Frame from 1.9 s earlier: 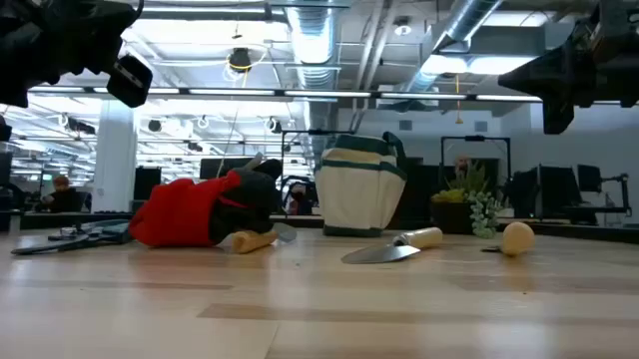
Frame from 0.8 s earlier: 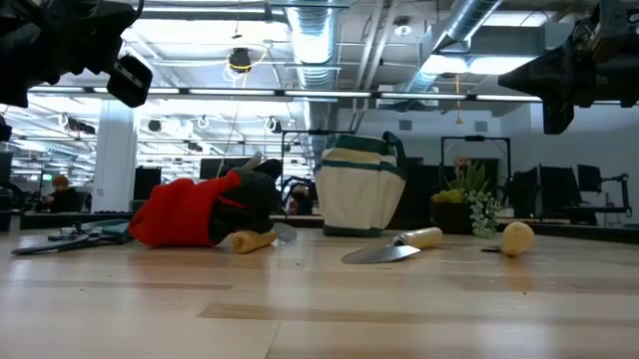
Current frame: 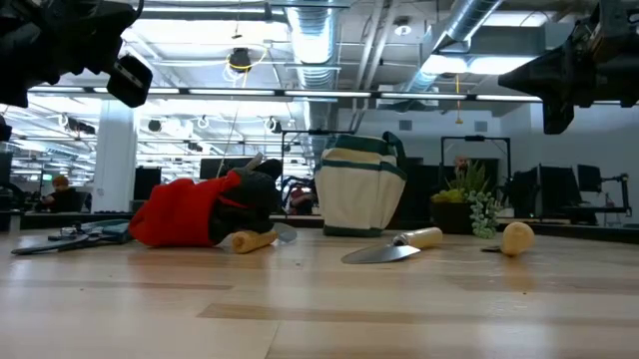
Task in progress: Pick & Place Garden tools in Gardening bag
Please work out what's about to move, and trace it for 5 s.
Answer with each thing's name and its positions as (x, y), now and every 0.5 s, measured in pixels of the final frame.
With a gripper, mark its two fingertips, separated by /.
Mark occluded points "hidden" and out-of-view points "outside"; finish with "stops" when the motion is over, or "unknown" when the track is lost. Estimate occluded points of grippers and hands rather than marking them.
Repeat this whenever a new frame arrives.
red and black gardening gloves: (206, 206) (206, 206) (206, 206) (206, 206) (206, 206) (206, 206) (205, 206) (209, 188) (251, 100) (300, 37) (329, 63)
robot's left gripper: (135, 14)/(135, 13) (154, 22)/(153, 22) (168, 2)/(167, 2) outside (249, 10)/outside (245, 88)/(206, 50) (223, 192)/(186, 181) (209, 235)/(188, 236) (269, 78)/(270, 74) (326, 44)/(330, 40) (363, 90)/(367, 87)

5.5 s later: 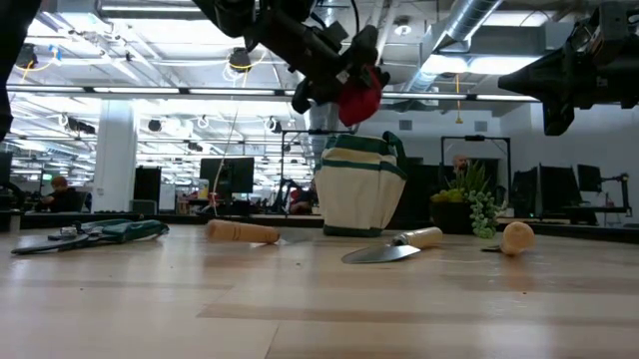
wooden-handled garden trowel: (258, 234) (257, 234) (257, 233) (257, 234) (257, 234) (245, 231) (243, 230) (278, 107) (291, 48) (296, 23) (297, 6)
robot's left gripper: (362, 104)/(377, 94) (353, 103)/(380, 84) (255, 74)/(276, 50) (248, 172)/(273, 165) (240, 196)/(267, 192) (208, 241)/(230, 242) (221, 245)/(224, 246) (284, 116)/(288, 112) (292, 68)/(294, 63) (296, 48)/(297, 42) (305, 16)/(305, 9)
robot's right gripper: (498, 84)/(498, 84) (498, 84)/(498, 84) (498, 84)/(498, 84) (498, 84)/(498, 84) (498, 83)/(498, 83) (498, 83)/(498, 83) (498, 84)/(498, 84) (498, 83)/(498, 83) (498, 82)/(498, 82) (514, 20)/(513, 20) outside/(437, 13)

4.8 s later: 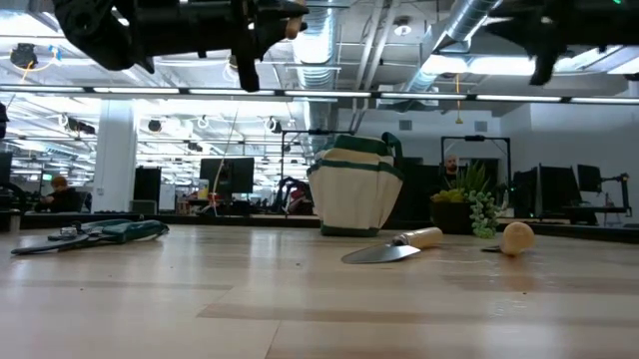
wooden-handled garden trowel: (299, 8) (296, 4) (293, 3) (291, 2) (291, 2) (291, 2) (300, 4) (306, 37) (305, 88) (308, 102) (309, 112)
robot's left gripper: (305, 20)/(305, 14) (306, 6)/outside outside outside outside outside (308, 24)/(306, 0) (293, 100)/(299, 76) (274, 136)/(274, 136) (280, 149)/(280, 149) (288, 151)/(288, 151)
robot's right gripper: (483, 12)/(482, 24) outside/(360, 7) outside outside outside outside outside (312, 48)/(311, 52) (298, 94)/(297, 97) (303, 100)/(303, 103) (303, 109)/(303, 111)

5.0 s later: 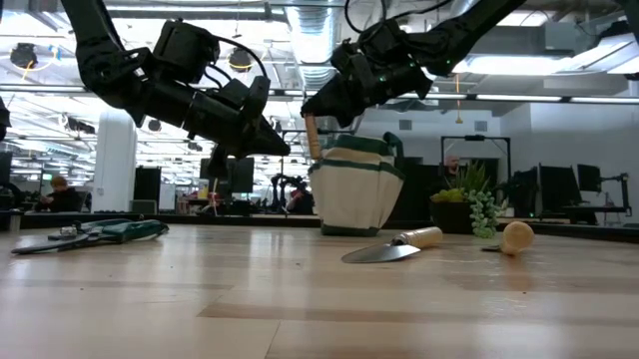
wooden-handled garden trowel: (309, 112) (311, 118) (313, 119) (313, 119) (311, 114) (302, 90) (299, 74) (301, 60) (301, 50) (299, 45) (295, 28)
robot's left gripper: (288, 151)/(288, 151) (288, 151)/(288, 151) (288, 151)/(288, 151) (288, 151)/(289, 151) (289, 149)/(289, 149) (263, 98)/(263, 98) (255, 42)/(255, 39) (277, 23)/outside (293, 24)/outside (298, 25)/(300, 8) (298, 31)/(301, 5)
robot's right gripper: (303, 109)/(303, 111) (306, 117)/(305, 119) (307, 117)/(306, 119) (311, 119)/(311, 121) (305, 111)/(304, 113) (302, 108)/(300, 110) (306, 68)/(305, 71) (298, 51)/(298, 54) (296, 47)/(296, 51) (295, 46)/(295, 50) (288, 26)/(288, 30)

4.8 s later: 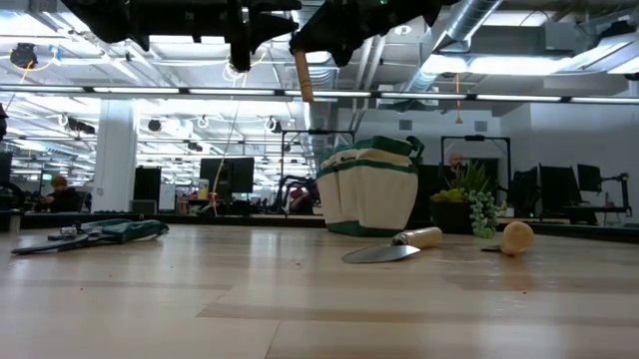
wooden-handled garden trowel: (298, 43) (293, 16) (293, 10) (293, 9) (293, 10) (299, 33) (310, 72) (313, 97) (316, 115) (323, 126) (322, 142)
robot's left gripper: (298, 25)/(300, 7) (298, 36)/(301, 4) (296, 32)/(301, 6) (297, 23)/(299, 13) (298, 25)/(299, 20) (295, 35)/(296, 31) (317, 88)/(320, 86) (321, 124)/(323, 121) (324, 128)/(326, 126) (328, 142)/(330, 140) (327, 152)/(330, 150)
robot's right gripper: (291, 39)/(291, 43) (291, 9)/(291, 14) outside/(287, 0) outside/(285, 5) (282, 4)/(281, 9) outside outside outside outside stops

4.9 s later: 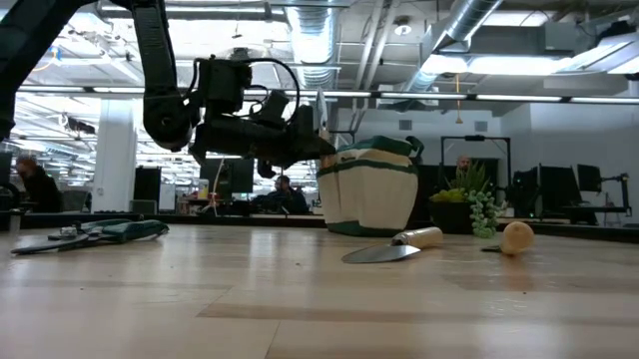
wooden-handled garden trowel: (323, 139) (316, 156) (315, 162) (316, 170) (318, 176) stops
robot's left gripper: (327, 152)/(330, 150) (325, 154)/(335, 147) (313, 148)/(329, 141) (282, 118)/(296, 109) (216, 113)/(229, 94) (145, 156)/(163, 133) (140, 158)/(157, 136) stops
robot's right gripper: outside outside outside (428, 3)/(429, 11) (502, 104)/(509, 110) (532, 130)/(541, 140) outside outside outside outside (464, 127)/(467, 131)

